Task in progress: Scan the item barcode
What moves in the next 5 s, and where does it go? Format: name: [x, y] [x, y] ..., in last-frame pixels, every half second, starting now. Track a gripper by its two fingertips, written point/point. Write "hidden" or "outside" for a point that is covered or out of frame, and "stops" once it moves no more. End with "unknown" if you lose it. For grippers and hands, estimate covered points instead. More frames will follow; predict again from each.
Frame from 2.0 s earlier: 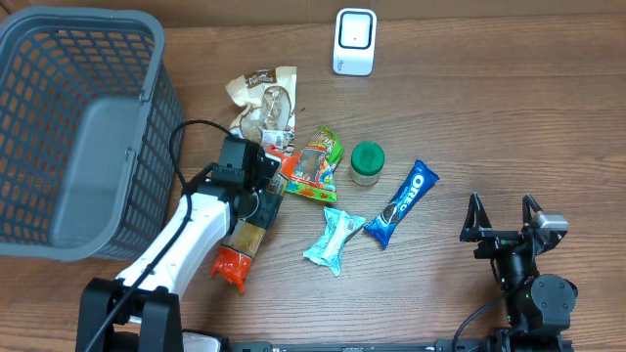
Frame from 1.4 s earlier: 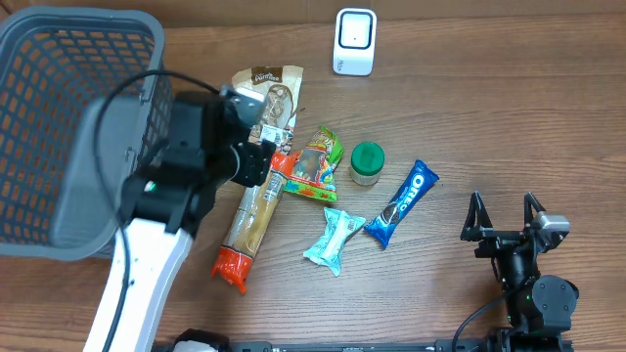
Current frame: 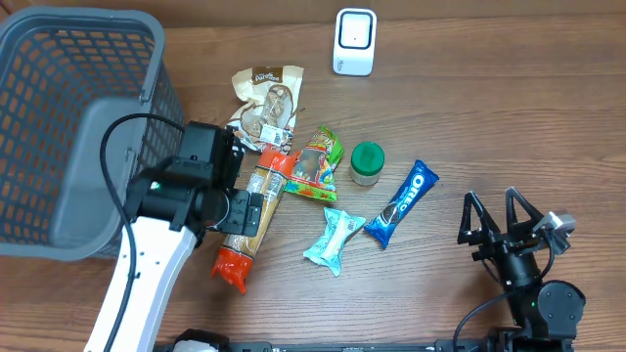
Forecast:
robot's left gripper: [201, 211]/[251, 218] [198, 229]/[249, 227] [212, 248]/[256, 244] [220, 241]/[262, 237] [227, 241]/[265, 242] [240, 228]/[269, 232] [236, 238]/[269, 243] [230, 247]/[269, 249] [230, 256]/[263, 256] [230, 256]/[261, 255] [250, 252]/[256, 252]

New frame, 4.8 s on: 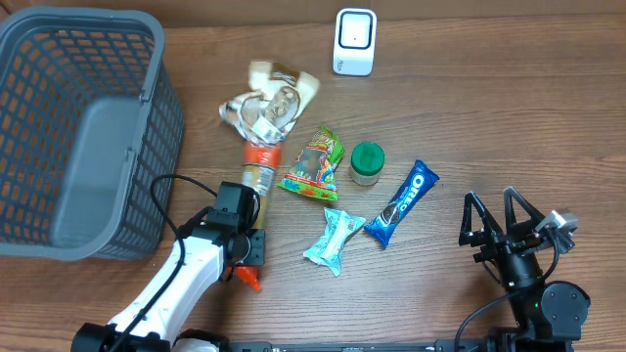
spaghetti pack with orange ends: [253, 212] [274, 207] [313, 174] [350, 137] [369, 126] [405, 136] [416, 135] [424, 140] [423, 146] [415, 150] [415, 137]
colourful green candy bag: [315, 166] [321, 165] [334, 164] stops
robot's left gripper: [245, 253]/[251, 252] [270, 249]/[276, 249] [298, 217]/[303, 218] [334, 184]/[336, 187] [344, 181]/[345, 186] [381, 191]/[380, 195] [395, 194]/[394, 197] [399, 199]/[398, 202] [399, 198]/[398, 201] [405, 182]/[398, 210] [341, 142]/[339, 160]
robot's right gripper: [469, 192]/[507, 189] [469, 192]/[507, 189] [469, 192]/[507, 189] [458, 202]/[492, 186] [454, 217]/[465, 187] [432, 173]/[437, 143] [405, 181]/[407, 149] [405, 166]/[407, 154] [403, 163]/[404, 155] [394, 172]/[394, 165] [395, 157]/[396, 151]

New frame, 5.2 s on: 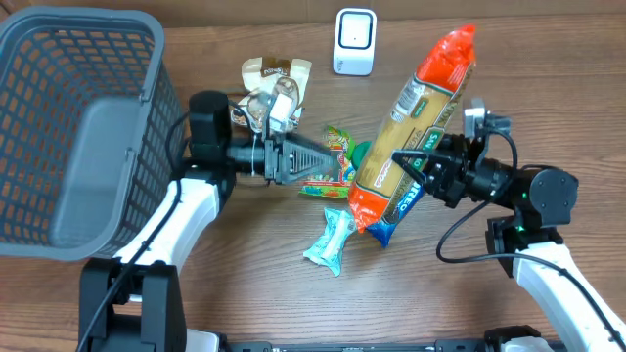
spaghetti pack with orange ends: [414, 127] [382, 83] [366, 52] [375, 40] [377, 37] [375, 41] [374, 43] [376, 45] [377, 41] [374, 33] [377, 34]
robot's left gripper: [329, 157]/[330, 163] [314, 183]/[336, 187] [297, 198]/[327, 198] [293, 201]/[325, 201] [299, 204]/[331, 206] [305, 206]/[337, 210] [311, 210]/[343, 215] stops
robot's right gripper: [394, 146]/[395, 139] [367, 102]/[370, 99] [361, 65]/[368, 63] [371, 55]/[378, 53] [373, 48]/[380, 46] [379, 51]/[386, 49] [375, 47]/[382, 45] [381, 56]/[387, 54] [385, 46]/[392, 43] [378, 42]/[385, 39] [385, 41]/[392, 38]

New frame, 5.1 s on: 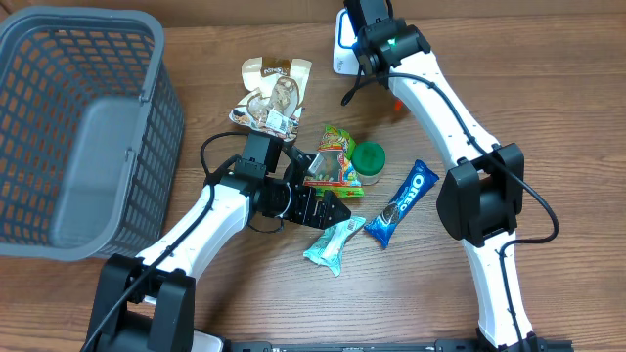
spaghetti pack with orange ends: [378, 34] [472, 54] [562, 76] [596, 124] [595, 183] [600, 208] stops
robot's left gripper: [314, 209]/[346, 216] [314, 209]/[346, 216] [314, 209]/[346, 216] [314, 208]/[346, 216] [314, 206]/[346, 215] [315, 207]/[346, 216] [316, 211]/[347, 219] [316, 210]/[347, 219] [299, 206]/[336, 214] [285, 226]/[326, 237] [291, 244]/[331, 264]
robot's right gripper: [388, 42]/[394, 39] [461, 41]/[470, 40] [566, 60]/[575, 63] outside [611, 159]/[618, 165] outside outside [621, 163]/outside [600, 94]/outside [499, 105]/[551, 124] [490, 118]/[540, 137]

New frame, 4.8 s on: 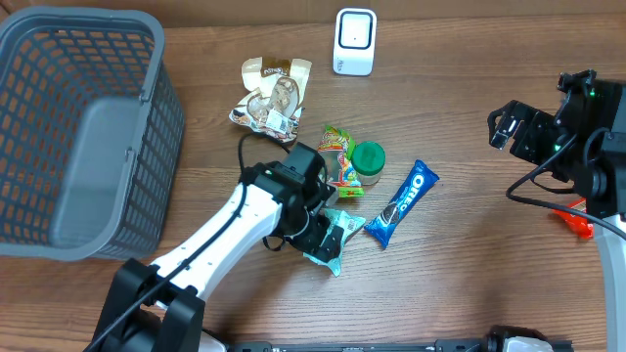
light teal packet: [334, 240] [334, 240] [334, 240] [334, 240] [334, 240] [334, 240] [335, 233] [339, 217] [344, 180] [353, 164] [361, 153]
robot's left gripper: [294, 236]/[334, 254] [293, 235]/[332, 257] [300, 242]/[337, 267] [300, 247]/[337, 273] [304, 242]/[339, 264] [310, 246]/[332, 259] [319, 249]/[330, 256] [326, 235]/[337, 241] [336, 192]/[344, 198] [352, 173]/[356, 181] [363, 159]/[364, 164]
robot's right gripper: [490, 118]/[540, 137] [490, 119]/[539, 138] [490, 119]/[539, 138] [490, 120]/[539, 139] [490, 120]/[539, 139] [490, 120]/[539, 139] [489, 120]/[538, 139] [486, 113]/[536, 128] [455, 143]/[498, 124] [431, 160]/[444, 124] [414, 174]/[412, 121]

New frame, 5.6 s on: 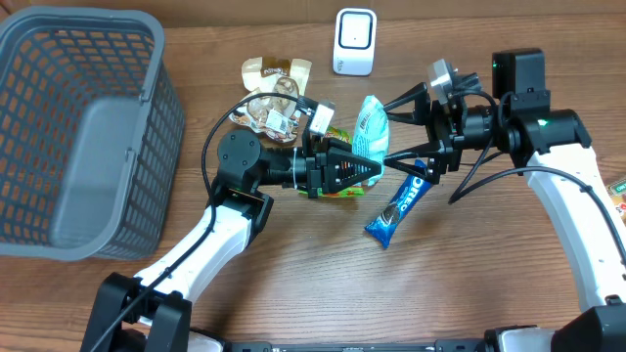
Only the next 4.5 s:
light teal packet: [370, 141] [372, 143] [373, 145] [374, 146] [374, 146] [375, 131] [377, 96] [362, 61] [367, 28] [364, 22]
robot's left gripper: [378, 165]/[379, 168] [379, 165]/[379, 169] [382, 168]/[383, 172] [382, 168]/[383, 172] [382, 167]/[383, 173] [374, 161]/[375, 184] [322, 179]/[341, 178] [299, 186]/[330, 186] [301, 191]/[342, 200] [298, 200]/[341, 213]
robot's right gripper: [383, 161]/[376, 114] [380, 159]/[373, 113] [370, 150]/[365, 118] [368, 140]/[367, 128] [368, 140]/[366, 128] [365, 131]/[365, 121] [373, 81]/[379, 75] [358, 45]/[365, 43] [371, 14]/[380, 12] [369, 9]/[377, 8]

